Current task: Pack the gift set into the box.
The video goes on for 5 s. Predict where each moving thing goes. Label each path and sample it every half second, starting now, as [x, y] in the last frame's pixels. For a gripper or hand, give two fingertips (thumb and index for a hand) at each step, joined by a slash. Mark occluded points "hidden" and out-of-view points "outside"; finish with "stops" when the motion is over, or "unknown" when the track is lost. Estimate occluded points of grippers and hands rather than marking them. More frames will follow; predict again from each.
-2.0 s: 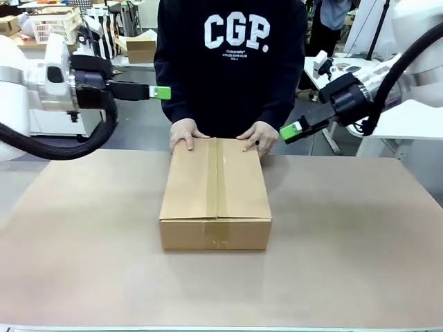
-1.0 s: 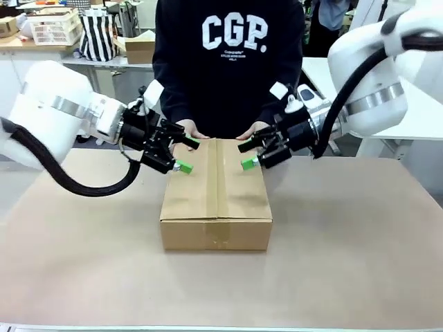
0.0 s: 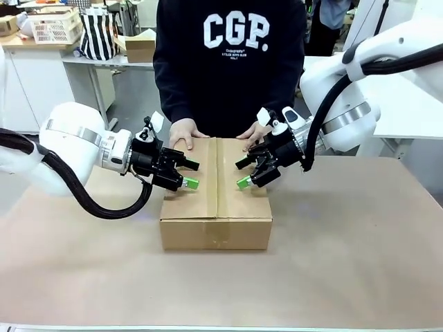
brown packing tape roll: hidden hidden hidden hidden hidden hidden hidden hidden hidden [278, 57] [232, 66]
hand on the left: [210, 137]/[190, 149] [209, 138]/[189, 150] [210, 138]/[190, 151] [210, 138]/[190, 150] [210, 138]/[190, 150] outside outside outside outside [253, 82]/[259, 91] [233, 61]/[239, 78]
hand on the right: [237, 138]/[244, 150] [235, 138]/[244, 151] [236, 138]/[244, 151] [236, 138]/[244, 151] [236, 138]/[244, 151] outside outside outside [262, 113]/[266, 123] [271, 46]/[270, 65] [241, 58]/[238, 67]

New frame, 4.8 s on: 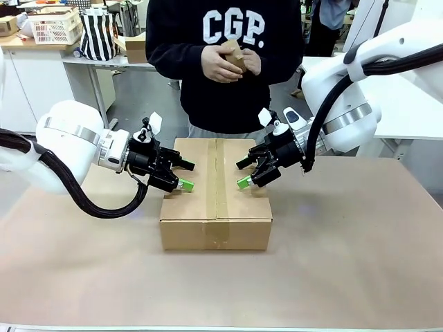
brown packing tape roll: [233, 59] [231, 78] [225, 97] [218, 115] [218, 130] [219, 137] [218, 138] [218, 136] [219, 128] [220, 119] [220, 117]
hand on the left: [234, 49]/[242, 71] [232, 78]/[235, 88] [229, 106]/[231, 113] [225, 150]/[229, 159] [225, 212]/[228, 220] [226, 238]/[226, 247] [225, 242]/[220, 251] [225, 224]/[221, 235] [224, 186]/[225, 197] [223, 142]/[226, 151] [222, 122]/[226, 132]
hand on the right: [242, 51]/[239, 59] [239, 67]/[237, 79] [228, 81]/[232, 94] [217, 97]/[227, 110] [218, 119]/[227, 128] [218, 127]/[228, 136] [217, 129]/[227, 137] [218, 126]/[227, 134] [220, 118]/[226, 127] [220, 108]/[226, 119] [219, 107]/[225, 118]

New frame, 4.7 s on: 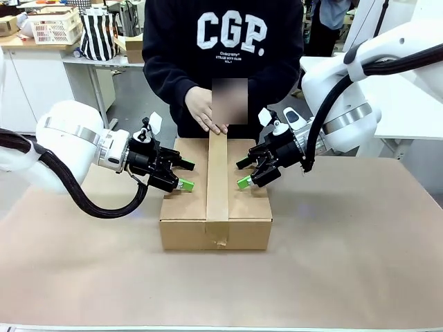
brown packing tape roll: [220, 115] [219, 119] [218, 123] [217, 127] [217, 130] [217, 135] [221, 133] [240, 133] hidden hidden hidden
hand on the left: [223, 124]/[226, 132] [222, 120]/[226, 132] [221, 115]/[226, 133] [220, 119]/[226, 136] [219, 124]/[226, 140] [217, 133]/[226, 144] [217, 138]/[226, 151] [226, 154]/[226, 168] outside outside outside
hand on the right: [219, 104]/[226, 116] [218, 108]/[225, 119] [217, 111]/[224, 122] [217, 117]/[224, 127] [216, 123]/[224, 132] [217, 132]/[224, 136] [216, 130]/[225, 135] [234, 125]/[243, 135] outside outside outside

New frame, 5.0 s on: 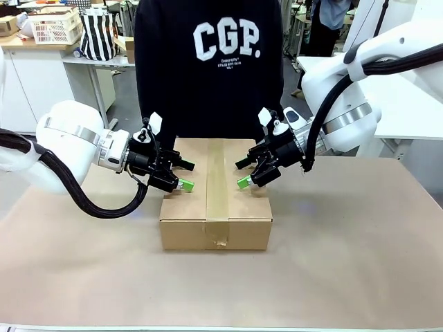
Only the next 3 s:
robot's left gripper: [193, 188]/[195, 168] [193, 188]/[195, 168] [192, 183]/[193, 169] [137, 122]/[154, 146] [125, 116]/[143, 147] [122, 153]/[122, 183] [119, 159]/[114, 190]
robot's right gripper: [237, 169]/[238, 185] [237, 169]/[238, 185] [237, 170]/[238, 180] [239, 169]/[240, 174] [239, 169]/[240, 174] [242, 168]/[241, 169] [279, 151]/[273, 135]

